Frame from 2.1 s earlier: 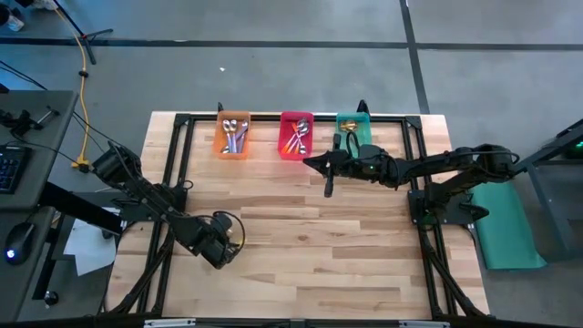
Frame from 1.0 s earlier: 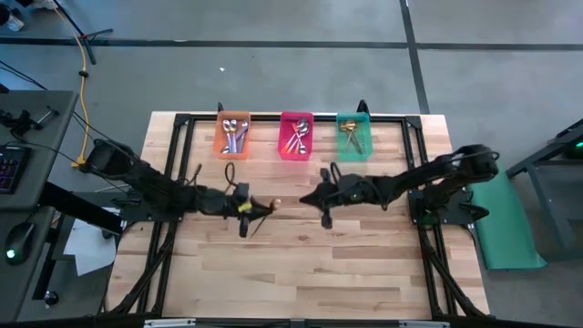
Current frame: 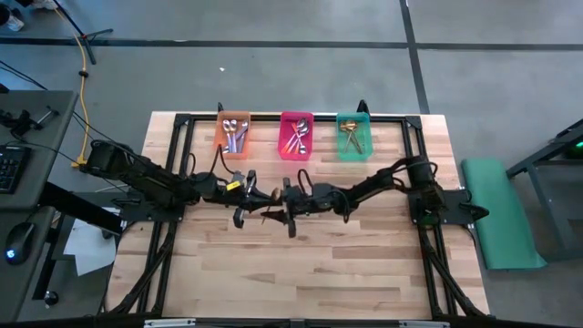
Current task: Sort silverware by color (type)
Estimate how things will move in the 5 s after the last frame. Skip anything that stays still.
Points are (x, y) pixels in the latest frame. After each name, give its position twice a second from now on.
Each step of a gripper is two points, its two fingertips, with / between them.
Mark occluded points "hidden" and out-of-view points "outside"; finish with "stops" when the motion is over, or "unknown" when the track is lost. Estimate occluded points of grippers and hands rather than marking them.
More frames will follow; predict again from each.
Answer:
gold spoon: (271, 202) (271, 202) (292, 183) (318, 160) (344, 138) stops
robot's left gripper: (275, 202)/(275, 202) (275, 199)/(275, 200) (275, 194)/(274, 200) (272, 193)/(271, 198) (272, 193)/(271, 198) (272, 193)/(271, 198) (272, 193)/(271, 198) (272, 193)/(272, 198) (271, 186)/(271, 187) (270, 176)/(270, 176) (260, 163)/(260, 163)
robot's right gripper: (261, 214)/(260, 206) (261, 211)/(261, 210) (265, 199)/(265, 199) (312, 154)/(312, 154) (346, 130)/(346, 130) (353, 137)/(353, 137) (351, 137)/(353, 136) (361, 130)/(361, 129) (377, 152)/(377, 152) (367, 152)/(367, 152) (361, 137)/(361, 137)

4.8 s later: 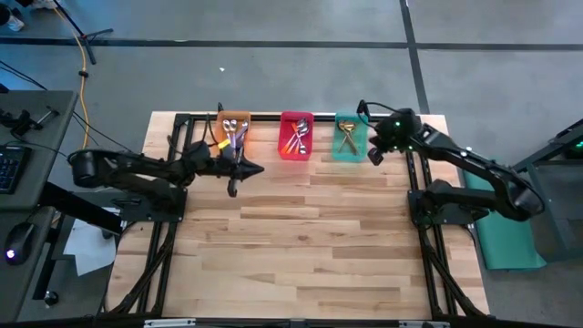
robot's left gripper: (265, 170)/(265, 170) (254, 158)/(254, 158) (250, 158)/(250, 158) (251, 168)/(251, 168) (248, 164)/(248, 164) (242, 163)/(242, 163) (234, 169)/(234, 169) (225, 165)/(225, 165) (225, 163)/(225, 163) (228, 165)/(228, 165) (231, 170)/(231, 170)
robot's right gripper: (369, 141)/(369, 141) (343, 142)/(343, 142) (344, 161)/(344, 161) (358, 165)/(358, 165) (370, 162)/(370, 162) (370, 163)/(370, 163) (369, 163)/(369, 163) (369, 163)/(369, 163) (370, 160)/(370, 160) stops

